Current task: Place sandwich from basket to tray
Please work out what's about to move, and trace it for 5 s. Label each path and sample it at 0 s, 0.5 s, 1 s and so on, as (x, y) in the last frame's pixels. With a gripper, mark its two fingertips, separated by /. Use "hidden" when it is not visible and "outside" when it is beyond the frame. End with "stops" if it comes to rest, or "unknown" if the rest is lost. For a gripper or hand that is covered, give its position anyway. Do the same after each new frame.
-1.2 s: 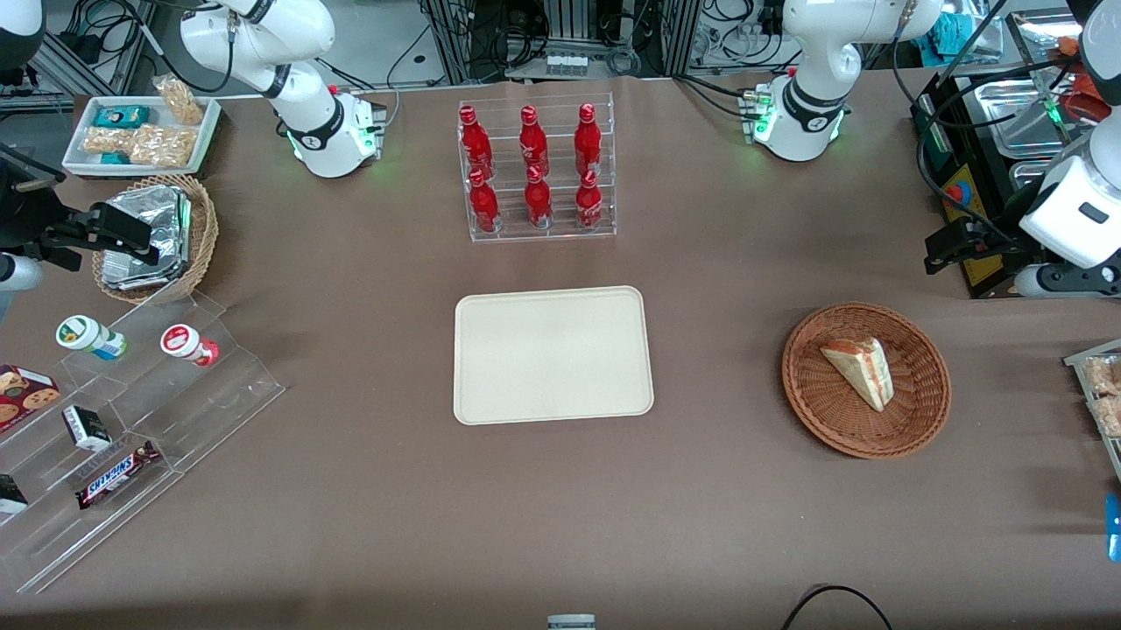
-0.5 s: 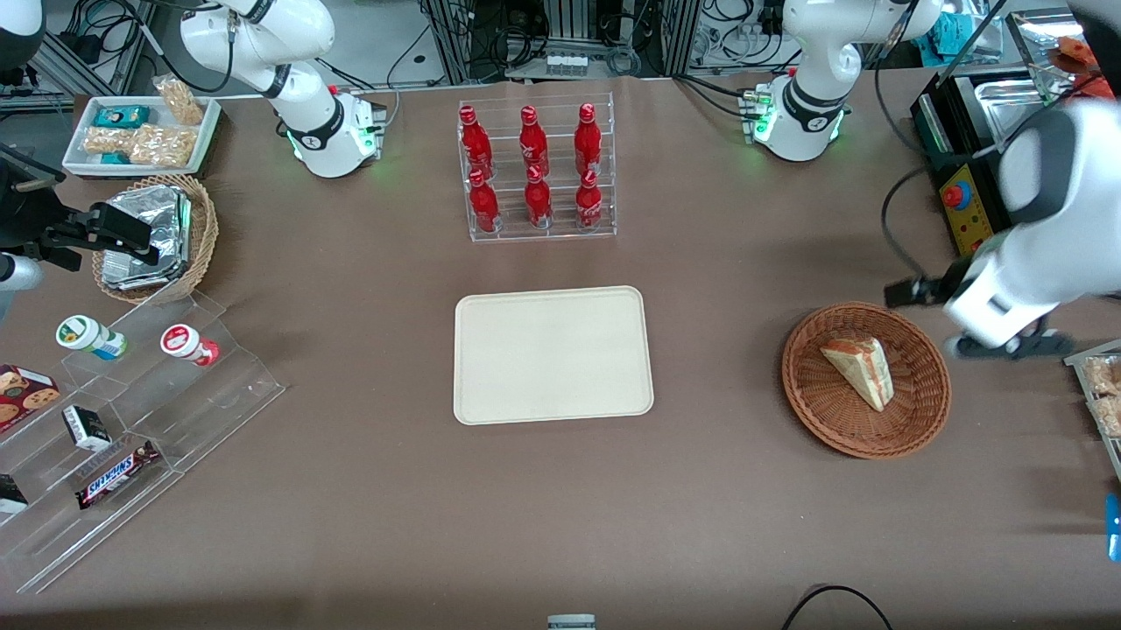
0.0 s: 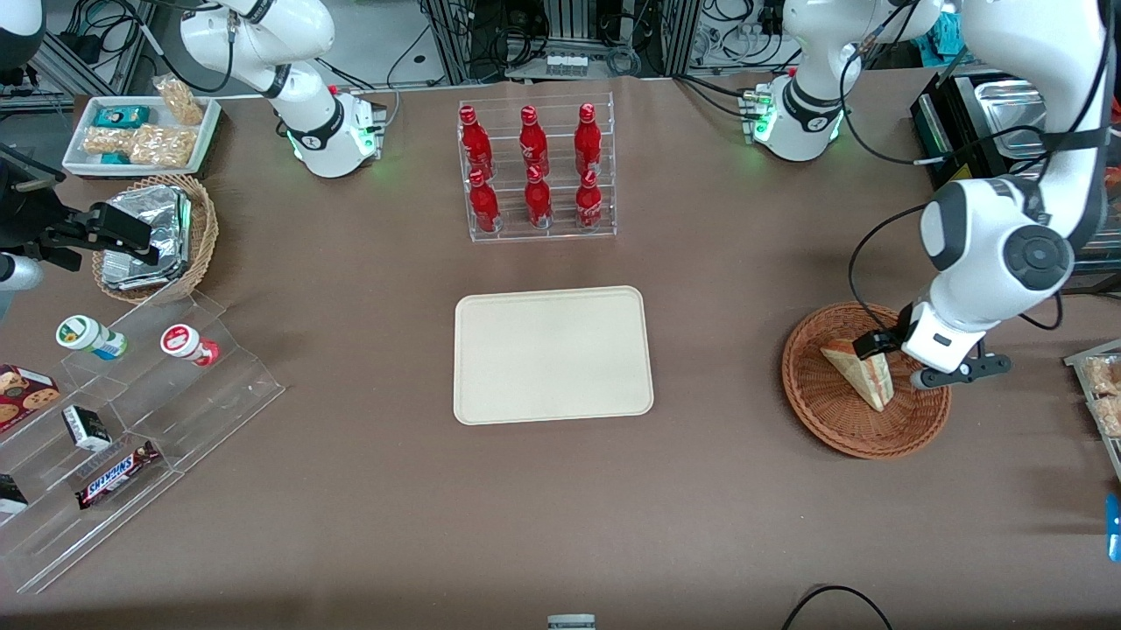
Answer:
triangular sandwich: (862, 371) (862, 371) (870, 364) (811, 359) (675, 359) (592, 357) (559, 354) (550, 355) stops
gripper: (861, 356)/(910, 344) (858, 368)/(890, 337) (862, 359)/(874, 345) (832, 338)/(840, 336) (675, 333)/(682, 333) (567, 331)/(574, 330) (553, 330)/(560, 328) (542, 336)/(557, 333) (533, 333)/(581, 324) (670, 335)/(724, 323) (818, 276)/(881, 276)

